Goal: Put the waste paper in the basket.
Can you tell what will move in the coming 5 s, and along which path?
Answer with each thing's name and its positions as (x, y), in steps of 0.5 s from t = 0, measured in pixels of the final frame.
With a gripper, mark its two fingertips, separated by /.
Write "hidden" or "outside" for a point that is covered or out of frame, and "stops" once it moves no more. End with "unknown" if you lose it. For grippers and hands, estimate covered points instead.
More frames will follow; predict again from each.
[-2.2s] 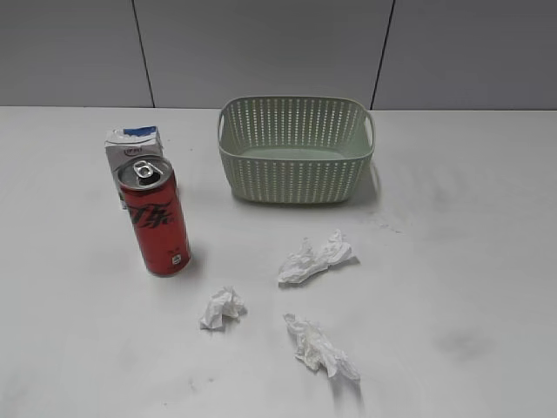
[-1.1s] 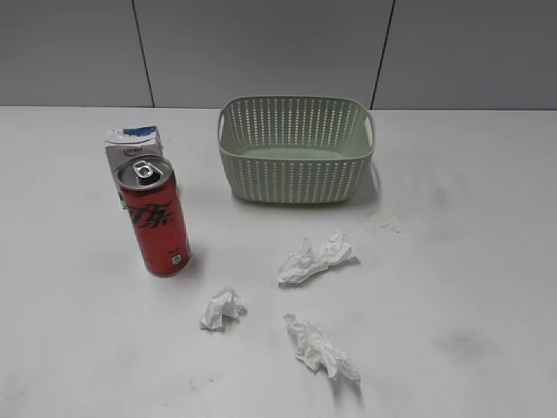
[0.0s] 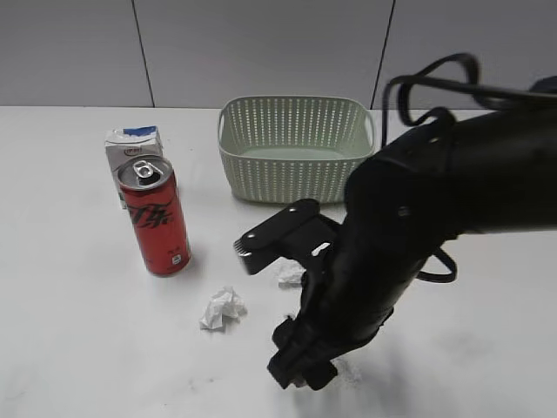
long twisted white tissue: (321, 347) (321, 347) (315, 347) (304, 193) (289, 86) (266, 142) (254, 155) stops
long crumpled white tissue: (316, 259) (316, 259) (316, 259) (316, 259) (316, 259) (316, 259) (316, 259) (316, 259) (316, 261) (305, 262) (295, 226)
robot's right gripper: (298, 374)/(335, 336) (311, 382)/(340, 346) (324, 360)/(324, 360) (298, 161)/(299, 161) (290, 87)/(291, 87) (265, 120)/(307, 105) (274, 113)/(315, 96) (321, 247)/(341, 210) (302, 267)/(315, 228) (303, 288)/(305, 264) (277, 179)/(277, 179)

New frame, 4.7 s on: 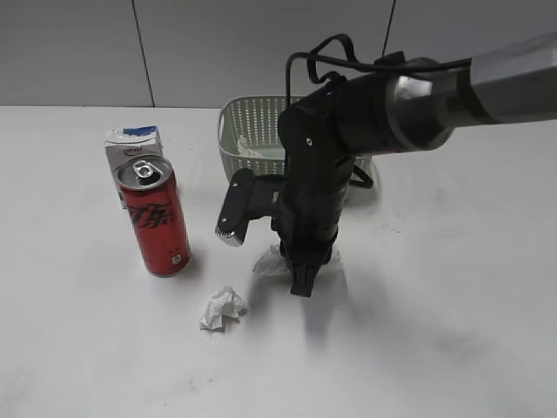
long crumpled white tissue: (298, 261) (294, 206) (290, 150) (280, 147) (275, 158) (275, 158) hidden hidden (275, 158) stops
small white tissue wad: (223, 308) (223, 308) (223, 308) (223, 308) (223, 308) (223, 308) (223, 308) hidden hidden (306, 93) (322, 159)
robot's right gripper: (300, 270)/(300, 266) (244, 89)/(245, 89) (273, 84)/(275, 83) (267, 110)/(307, 97) (277, 146)/(310, 130) (170, 287)/(208, 250) (197, 330)/(239, 284) (218, 313)/(224, 306) (225, 150)/(225, 150) (326, 91)/(330, 89) (307, 119)/(347, 107)

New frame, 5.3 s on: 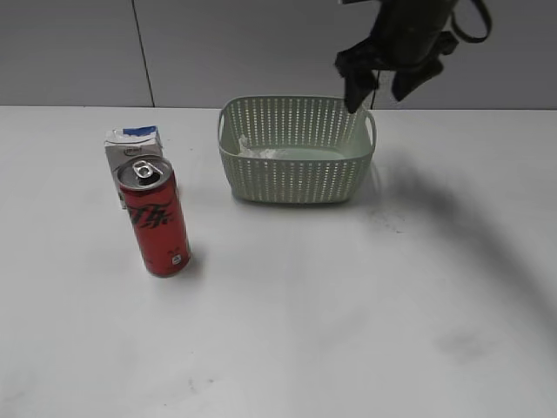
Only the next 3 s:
robot's right gripper: (354, 106)/(395, 96) (460, 93)/(506, 87) (551, 171)/outside outside outside outside outside

